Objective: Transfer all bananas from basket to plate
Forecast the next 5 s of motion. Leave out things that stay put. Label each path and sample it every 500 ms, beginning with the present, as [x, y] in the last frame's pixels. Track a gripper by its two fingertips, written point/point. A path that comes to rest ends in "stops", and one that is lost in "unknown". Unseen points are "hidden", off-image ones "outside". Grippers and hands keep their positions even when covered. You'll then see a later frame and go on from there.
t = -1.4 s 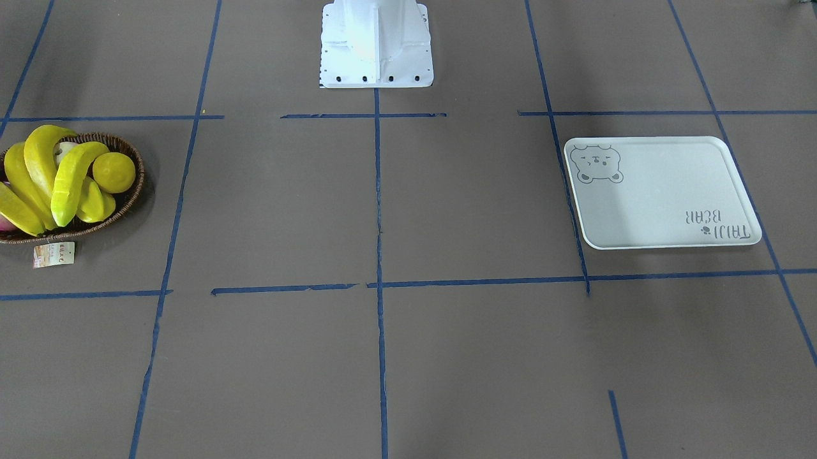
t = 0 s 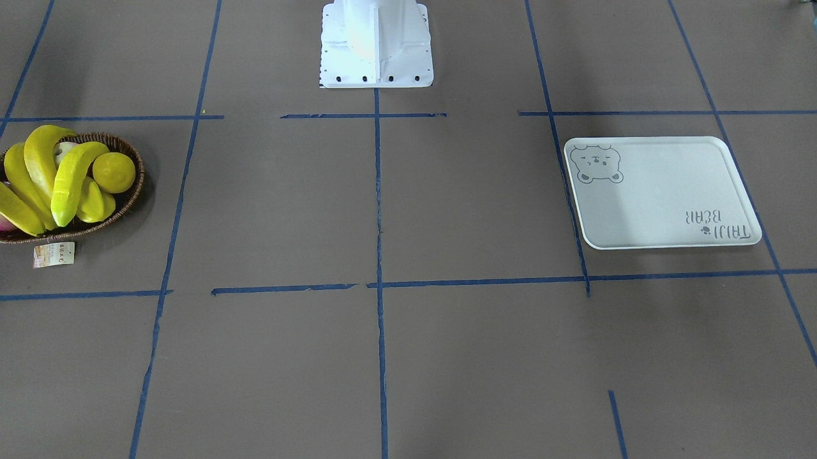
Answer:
golden yellow banana: [14, 208] [14, 208] [14, 208] [14, 208] [14, 208] [14, 208] [14, 208] [15, 208] [15, 206] [14, 199] [13, 191]
robot's left gripper: outside outside outside outside/[816, 144] outside/[815, 144] outside/[815, 145] outside/[815, 145] outside/[815, 145] outside/[815, 145] outside/[815, 146] outside/[814, 160]

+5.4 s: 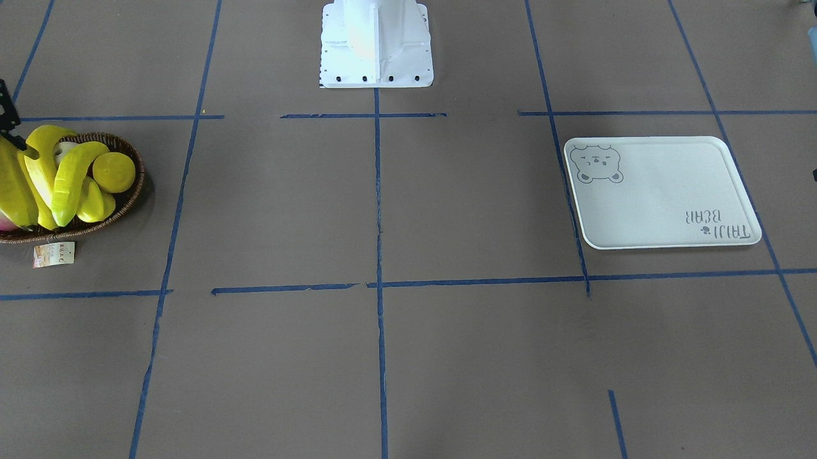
golden yellow banana: [12, 185] [126, 177] [229, 171] [300, 167] [346, 164] [383, 156] [405, 154] [417, 153] [418, 151] [422, 152] [457, 169]
robot's left gripper: outside outside/[785, 193] [731, 210]/[688, 198] [628, 204]/[591, 188] [533, 182]/[497, 162] [464, 165]/[427, 146] [437, 161]/[400, 143] [428, 164]/[391, 146] [415, 163]/[395, 154] [413, 161]/[399, 155] [417, 165]/[404, 160]
robot's right gripper: [20, 148]/outside [144, 144]/[122, 152] [245, 134]/[226, 142] [320, 140]/[302, 150] [365, 135]/[349, 146] [404, 128]/[388, 139] [425, 127]/[409, 138] [430, 124]/[413, 135] [431, 123]/[414, 135] [432, 122]/[411, 136] [438, 109]/[397, 135]

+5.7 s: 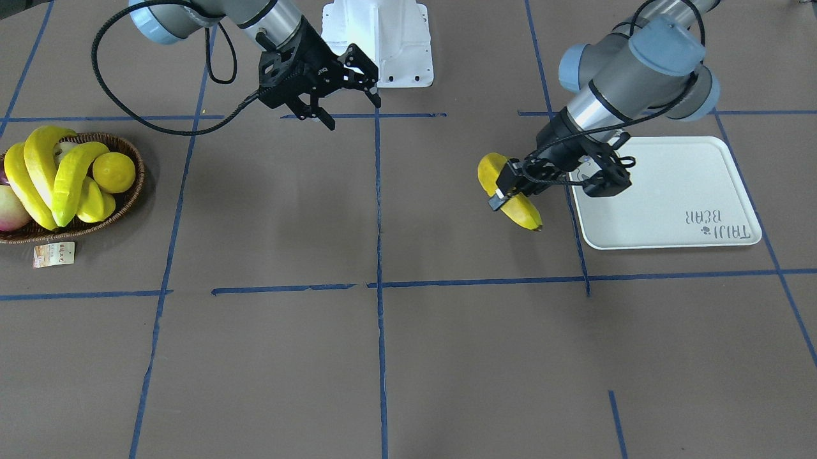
golden yellow banana: [507, 194] [586, 192] [663, 190] [695, 189] [726, 189] [736, 191] [727, 196] stops
robot's left gripper: [500, 206]/[488, 206] [596, 220]/[587, 224] [677, 201]/[668, 206] [719, 195]/[708, 200] [739, 201]/[728, 206] [740, 205]/[726, 212] [747, 195]/[719, 204] [736, 198]/[707, 200] stops
robot's right gripper: [379, 106]/[336, 127] [316, 113]/[267, 118] [253, 131]/[199, 134] [173, 140]/[114, 149] [149, 138]/[89, 148] [147, 136]/[88, 147] [131, 135]/[71, 146] [91, 122]/[30, 131] [84, 129]/[28, 131] [109, 145]/[58, 141] [111, 153]/[66, 149]

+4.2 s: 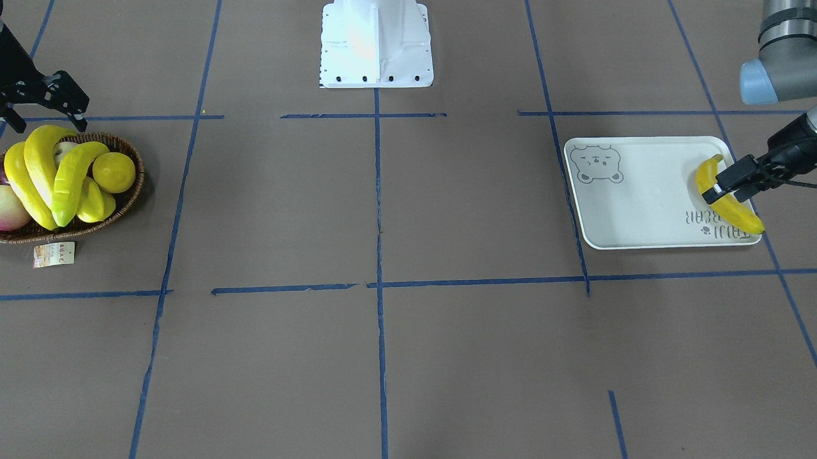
bright greenish-yellow banana: [71, 180] [71, 180] [72, 180] [78, 180] [82, 174] [86, 168] [117, 169] [183, 179] [251, 171] [321, 158] [391, 146]
long curved yellow banana: [42, 162] [42, 162] [42, 162] [36, 172] [39, 175] [43, 179] stops
robot's left gripper: [734, 200]/[705, 200] [734, 199]/[704, 200] [734, 199]/[704, 199] [734, 199]/[704, 199] [734, 196]/[704, 197] [734, 196]/[704, 196] [732, 197]/[702, 196] [717, 204]/[686, 196] [662, 213]/[631, 204] [567, 197]/[536, 188] [502, 186]/[469, 177]
robot's right gripper: [93, 136]/[39, 134] [110, 150]/[61, 145] [111, 154]/[68, 150] [106, 157]/[69, 153] [99, 158]/[80, 156] [109, 150]/[90, 149] [128, 142]/[109, 142] [193, 161]/[175, 163] [306, 139]/[289, 143] [372, 122]/[356, 131] [410, 122]/[394, 130]

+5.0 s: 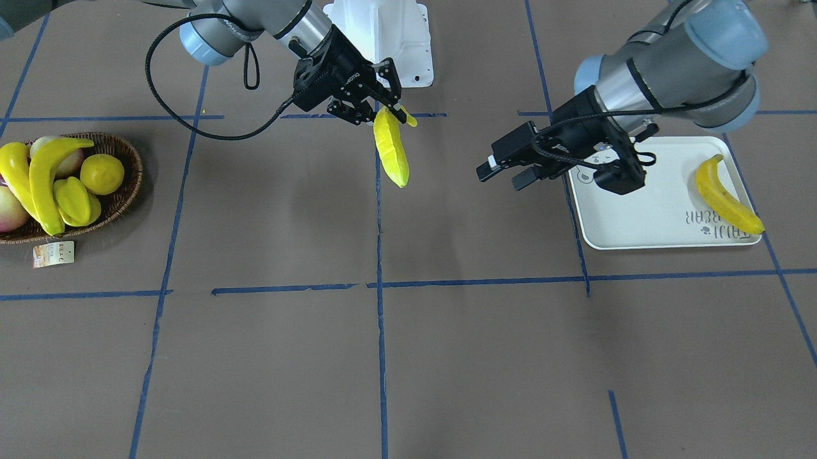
bright greenish-yellow banana: [392, 145] [403, 147] [414, 149] [415, 149] [414, 149] [416, 150] [427, 153] [437, 156] [484, 170] [523, 156] [562, 142]
robot's left gripper: [501, 186]/[468, 177] [449, 171]/[415, 165] [423, 172]/[391, 166] [416, 173]/[391, 169] [416, 172]/[394, 168] [413, 172]/[397, 170] [420, 174]/[407, 172] [435, 180]/[423, 179] [491, 202]/[481, 203] [542, 185]/[529, 190] [607, 166]/[595, 175]
robot's right gripper: [410, 122]/[395, 131] [430, 125]/[415, 133] [432, 123]/[417, 132] [432, 123]/[417, 131] [431, 123]/[416, 131] [431, 124]/[415, 132] [434, 119]/[409, 133] [426, 108]/[387, 130] [368, 113]/[327, 128] [291, 133]/[242, 139] [208, 143]/[153, 151]

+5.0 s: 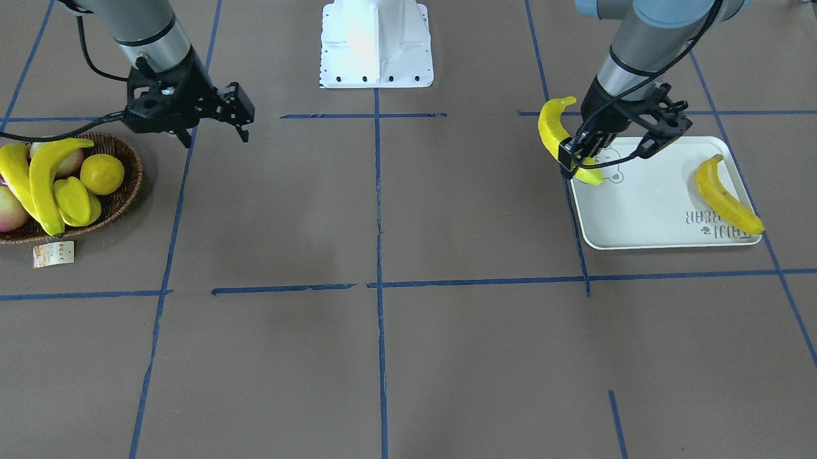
bright greenish-yellow banana: [563, 142] [613, 162] [662, 183] [700, 200] stops
robot's left gripper: [608, 166]/[596, 175] [674, 189]/[665, 199] [711, 214]/[704, 223] [720, 220]/[714, 228] [738, 208]/[724, 227] [756, 195]/[732, 205] [730, 189]/[698, 187] [719, 187]/[686, 184] [715, 188]/[682, 185] stops
robot's right gripper: [207, 143]/[152, 151] [168, 140]/[112, 150] [166, 137]/[109, 148] [167, 135]/[110, 146] [164, 133]/[107, 144] [130, 123]/[72, 135] [87, 112]/[29, 120] [70, 135]/[16, 134] [71, 153]/[15, 149] [74, 159]/[19, 154] [69, 161]/[33, 159]

